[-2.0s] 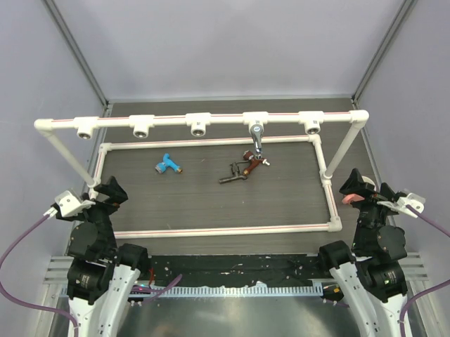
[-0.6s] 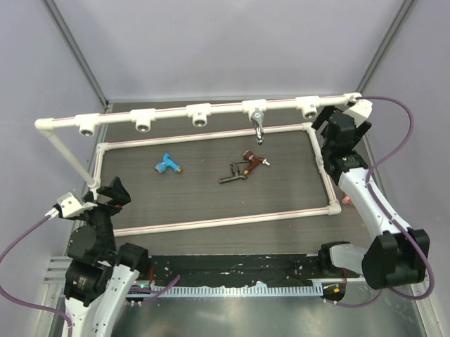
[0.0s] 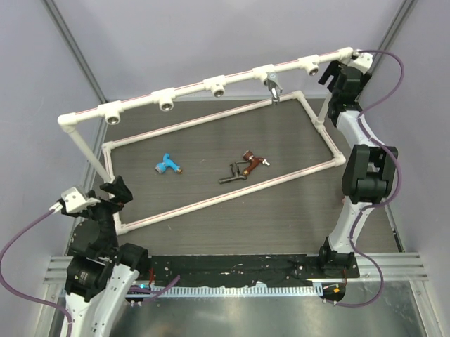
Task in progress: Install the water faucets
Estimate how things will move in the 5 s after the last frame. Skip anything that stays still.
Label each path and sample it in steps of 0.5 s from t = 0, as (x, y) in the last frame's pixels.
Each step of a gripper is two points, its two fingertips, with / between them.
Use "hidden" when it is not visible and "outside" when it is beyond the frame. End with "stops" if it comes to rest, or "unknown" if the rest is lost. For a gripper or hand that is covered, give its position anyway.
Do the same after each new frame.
white PVC pipe frame: (207, 141) (214, 138) (214, 138) (214, 138) (213, 136) (213, 134) (212, 133) (213, 136) (213, 140) stops
robot's left gripper: (92, 189)/(118, 175) (100, 185)/(127, 172) (118, 182)/(144, 172) (125, 185)/(151, 176) (124, 185)/(150, 176) (126, 184)/(152, 175) (132, 185)/(157, 177) (132, 184)/(157, 176) (140, 185)/(165, 178) stops
robot's right gripper: (330, 73)/(352, 82) (335, 80)/(357, 90) (300, 139)/(315, 150) (269, 180)/(282, 190) (267, 165)/(277, 179) (272, 159)/(289, 169) (221, 169)/(241, 165) (202, 192)/(220, 183) (219, 196)/(238, 186) (237, 184)/(251, 180) (237, 172)/(245, 172)

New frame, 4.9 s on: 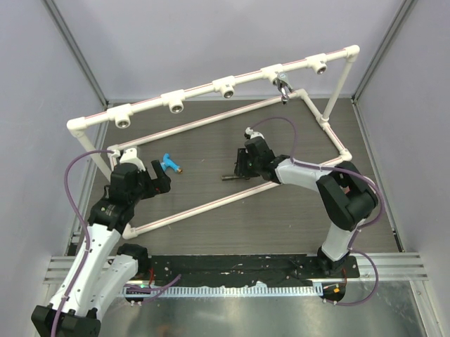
dark metal lever faucet: (237, 171) (236, 171) (235, 173) (230, 175) (227, 176) (228, 175) (220, 173) (210, 167) (220, 168) (224, 167) (229, 168)
robot's left gripper: (144, 184)/(168, 178) (144, 184)/(168, 178) (154, 182)/(177, 176) (187, 181)/(206, 176) (204, 183)/(221, 180) (216, 183)/(222, 183) (213, 180)/(217, 180) (198, 175)/(201, 175) (212, 173)/(214, 174) (218, 173)/(219, 175) (220, 174)/(221, 175)
robot's right gripper: (236, 171)/(245, 171) (234, 170)/(243, 170) (237, 175)/(244, 175) (225, 174)/(231, 174) (224, 174)/(229, 173) (225, 174)/(230, 173) (230, 169)/(238, 168) (243, 164)/(246, 162) (231, 173)/(230, 173) (228, 170)/(226, 169) (227, 169)/(225, 169)

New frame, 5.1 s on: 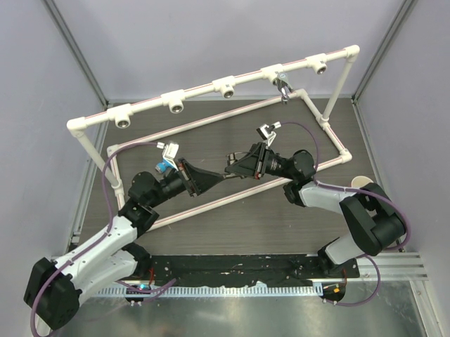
white PVC pipe frame: (213, 142) (213, 142) (213, 142) (213, 142) (211, 143) (208, 145) (204, 147) (195, 150) (189, 153) (182, 156) (181, 157)
dark metal lever faucet: (229, 168) (230, 171) (250, 153) (291, 146) (314, 139) (322, 131) (331, 124) (324, 115) (316, 106) (309, 98) (308, 95)
robot's left gripper: (219, 173)/(221, 175) (201, 164)/(214, 171) (161, 142)/(185, 142) (159, 109)/(192, 112) (181, 84)/(206, 105) (192, 79)/(205, 100) (188, 88)/(192, 97) (163, 101)/(168, 110) stops
robot's right gripper: (227, 169)/(225, 169) (228, 171)/(227, 171) (245, 156)/(248, 152) (286, 150)/(295, 149) (306, 141)/(316, 141) (312, 138)/(323, 138) (324, 124)/(335, 125) (312, 105)/(323, 106) (303, 97)/(312, 97) (302, 93)/(311, 93) (303, 91)/(312, 92)

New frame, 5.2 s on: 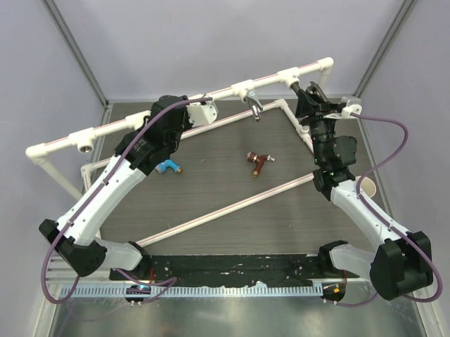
white PVC pipe frame: (181, 157) (180, 156) (180, 155) (180, 155) (179, 154) (179, 154) (178, 154) (177, 154) (175, 153) stops
dark metal lever faucet: (308, 95) (307, 94) (306, 95) (305, 94) (306, 90) (306, 91) (305, 92) (305, 91) (302, 88) (299, 86) (301, 85)
robot's right gripper: (301, 90)/(310, 90) (300, 89)/(308, 89) (301, 94)/(307, 96) (303, 92)/(306, 96) (303, 86)/(308, 90) (304, 86)/(306, 92) (304, 87)/(304, 94) (305, 87)/(303, 94) (300, 82)/(302, 88) (292, 85)/(298, 89) (297, 79)/(301, 83)

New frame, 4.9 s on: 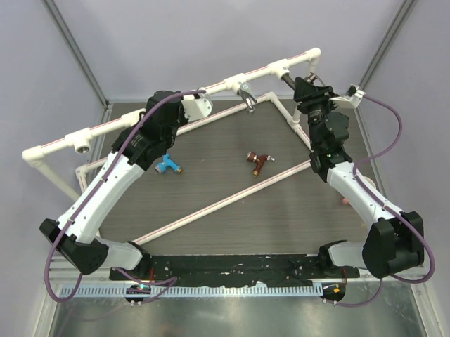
dark metal lever faucet: (301, 84) (300, 87) (298, 90) (295, 94) (294, 112) (293, 131) (284, 143) (276, 151) (272, 151) (257, 159) (257, 159)
robot's left gripper: (160, 102)/(166, 111) (160, 102)/(166, 111) (160, 102)/(166, 111) (163, 98)/(177, 118) (172, 91)/(196, 115) (211, 118)/(226, 148) (245, 145)/(251, 170) (256, 151)/(259, 171) (257, 159)/(258, 163) (240, 164)/(241, 169) (242, 164)/(242, 170)
robot's right gripper: (297, 79)/(301, 83) (298, 81)/(299, 87) (298, 83)/(297, 90) (296, 87)/(294, 94) (306, 102)/(306, 107) (289, 127)/(292, 123) (274, 149)/(275, 142) (269, 153)/(270, 146) (264, 153)/(266, 146) (257, 162)/(261, 147) (253, 168)/(254, 155)

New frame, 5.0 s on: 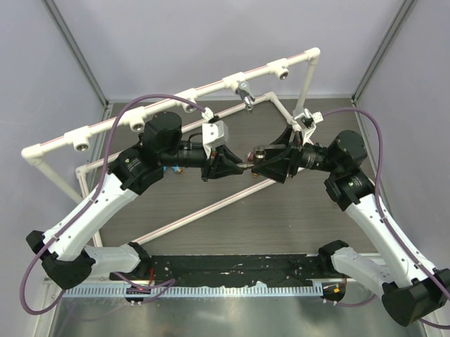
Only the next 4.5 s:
dark metal lever faucet: (257, 159) (259, 156) (275, 137) (290, 115) (295, 99) (297, 86) (293, 85) (291, 85) stops
robot's left gripper: (242, 164)/(243, 169) (243, 164)/(244, 170) (210, 118)/(231, 144) (144, 85)/(177, 102) (137, 92)/(164, 113) (150, 97)/(161, 109) (152, 99)/(157, 107) stops
robot's right gripper: (253, 168)/(254, 155) (254, 168)/(254, 164) (266, 149)/(269, 144) (294, 108)/(301, 104) (293, 99)/(299, 94) (295, 90)/(301, 87) (291, 90)/(297, 86) stops

